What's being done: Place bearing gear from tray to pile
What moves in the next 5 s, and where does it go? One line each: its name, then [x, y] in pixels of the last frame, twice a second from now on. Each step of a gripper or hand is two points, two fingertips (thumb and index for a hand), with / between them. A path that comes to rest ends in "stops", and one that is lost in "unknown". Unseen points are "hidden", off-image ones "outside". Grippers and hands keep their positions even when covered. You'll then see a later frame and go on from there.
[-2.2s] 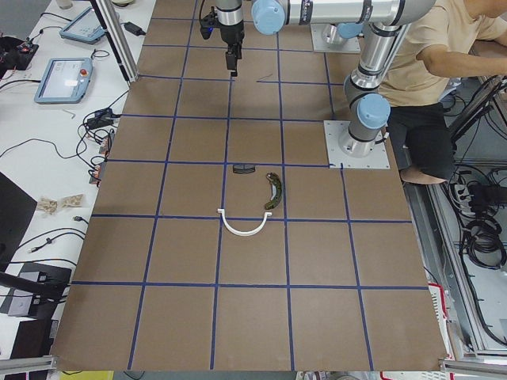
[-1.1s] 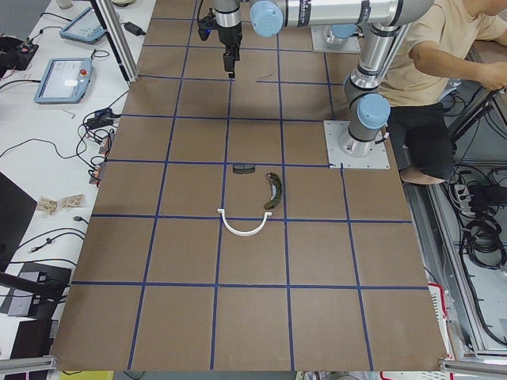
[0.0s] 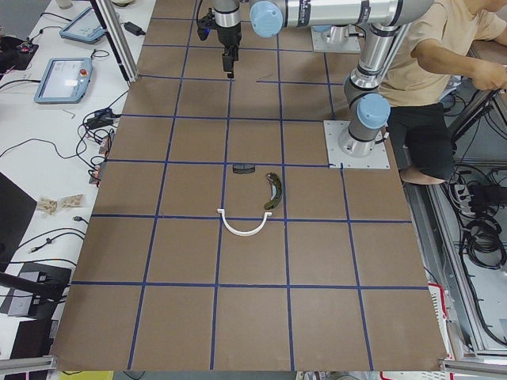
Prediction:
robot's right gripper: outside outside outside outside outside outside outside outside outside outside [237, 15]/[236, 12]

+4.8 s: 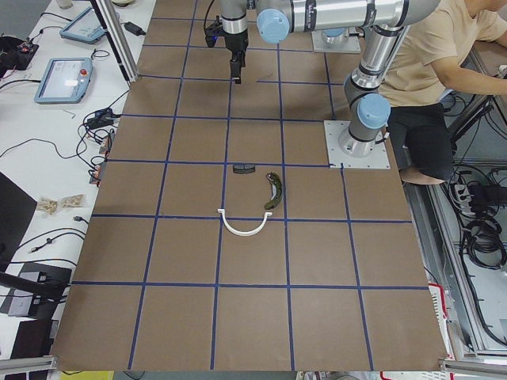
green-handled reacher stick: hidden hidden hidden hidden hidden [462, 185] [434, 169] [411, 155] [411, 152] [412, 150] [412, 147]
white handheld device with cable: hidden hidden hidden hidden hidden hidden hidden [461, 151] [451, 136] [441, 120] [437, 110]
hand on the left: outside outside outside outside outside [436, 113]/[432, 123] [426, 116]/[421, 126] [418, 119]/[413, 128] [420, 117]/[417, 126] [422, 116]/[421, 124] [425, 117]/[424, 125]
hand on the right: outside outside outside outside outside outside outside [448, 122]/[457, 129] [444, 121]/[447, 131] [440, 121]/[437, 133] [437, 117]/[431, 130]
robot's left gripper: [238, 84]/[242, 69] [235, 86]/[238, 71] [233, 89]/[237, 74] [233, 90]/[237, 74] [235, 88]/[238, 73] [243, 85]/[245, 72] [244, 86]/[247, 73] [249, 88]/[252, 76] [252, 90]/[255, 79] [253, 92]/[255, 83] [253, 90]/[254, 86]
robot's right gripper: outside [245, 38]/[244, 35] [252, 74]/[252, 71] [253, 83]/[253, 78] [238, 53]/[237, 42] [237, 13]/[232, 3] outside outside outside outside outside

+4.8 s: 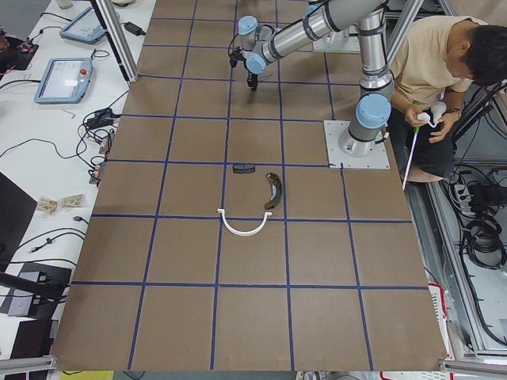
small black bearing gear: [255, 85] [244, 86] [231, 98] [219, 130] [222, 161] [232, 172] [243, 180] [246, 183] stops
small black bearing gear: hidden hidden hidden hidden hidden hidden [251, 34] [250, 47] [249, 66] [248, 85] [248, 90]
white handheld device with cable: [436, 112] [439, 107] [445, 107] [452, 115] [453, 122] [455, 123] [457, 123] [456, 122] [454, 122] stops
hand on the left: [424, 116]/[424, 123] [426, 119]/[424, 127] [424, 123]/[420, 132] [422, 126]/[417, 136] [437, 119]/[433, 125] [440, 116]/[439, 124] [442, 115]/[444, 124] [442, 113]/[444, 122] [442, 111]/[443, 120] stops
hand on the right: [438, 120]/[431, 135] [437, 114]/[431, 124] [437, 113]/[435, 121] [441, 119]/[443, 127] [442, 116]/[442, 127] [445, 116]/[445, 127] [448, 116]/[448, 128] [447, 115]/[446, 127] [446, 113]/[443, 125] [444, 111]/[441, 123] [444, 111]/[440, 123]
robot's left gripper: [253, 92]/[255, 84] [249, 87]/[250, 84] [228, 99]/[229, 95] [219, 131]/[219, 127] [223, 164]/[223, 159] [237, 181]/[238, 176] [245, 184]/[245, 180] [243, 186]/[243, 174] [224, 169]/[224, 150] [216, 121]/[216, 104] [222, 97]/[222, 82]
robot's right gripper: outside outside outside outside outside outside [247, 28]/[246, 26] [255, 56]/[255, 53] [251, 77]/[252, 74] [243, 78]/[244, 72] [233, 43]/[234, 31]

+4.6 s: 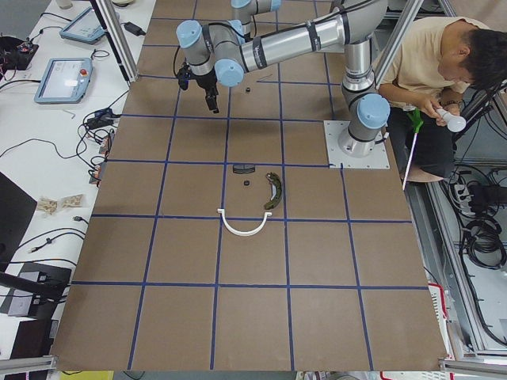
small black bearing gear: [248, 90] [248, 90] [248, 90] [248, 90] [248, 90] [246, 89] [245, 87] [237, 105] [226, 129] [232, 163] [237, 179]
hand on the left: [441, 109]/[440, 118] [442, 109]/[441, 118] [442, 109]/[441, 118] [443, 109]/[441, 118] [443, 110]/[441, 118] [443, 111]/[440, 119] [443, 113]/[440, 120] [442, 113]/[439, 120] [440, 112]/[438, 120] [436, 116]/[432, 123] [434, 118]/[429, 124]
hand on the right: [444, 111]/[440, 123] [444, 111]/[440, 123] [444, 111]/[440, 123] [444, 111]/[440, 123] [445, 111]/[441, 123] [446, 112]/[443, 123] [447, 112]/[445, 123] [451, 112]/[449, 124] [457, 110]/[454, 125] [453, 111]/[453, 127] [452, 111]/[451, 127]
robot's left gripper: [217, 111]/[217, 95] [224, 92]/[224, 77] [230, 80]/[231, 67] [243, 89]/[244, 76] [247, 94]/[248, 81] [248, 93]/[248, 85] [247, 91]/[247, 87] [233, 93]/[233, 89] [223, 129]/[224, 125] [235, 167]/[235, 162] [241, 182]/[241, 177]
robot's right gripper: [238, 70]/[241, 61] [234, 31]/[234, 20] outside outside outside outside outside stops

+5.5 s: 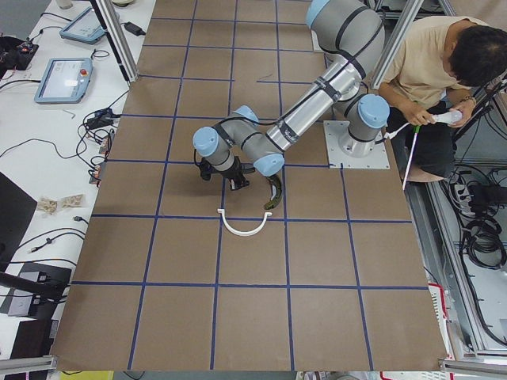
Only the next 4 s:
white handheld device with cable: [446, 118] [446, 117] [447, 115] [448, 115] [454, 117] stops
hand on the left: [433, 117]/[428, 124] [435, 115]/[430, 123] [436, 113]/[432, 121] [437, 112]/[433, 121] [435, 115]/[430, 123] [434, 112]/[430, 120] [432, 108]/[431, 118] [434, 106]/[433, 116] [436, 105]/[437, 114]
robot's left gripper: [244, 186]/[244, 181] [245, 190]/[245, 185] [246, 190]/[246, 184] [244, 193]/[244, 180] [229, 175]/[230, 155] [212, 110]/[216, 92] [221, 74]/[225, 58] [232, 79]/[236, 63] [236, 77]/[240, 61]

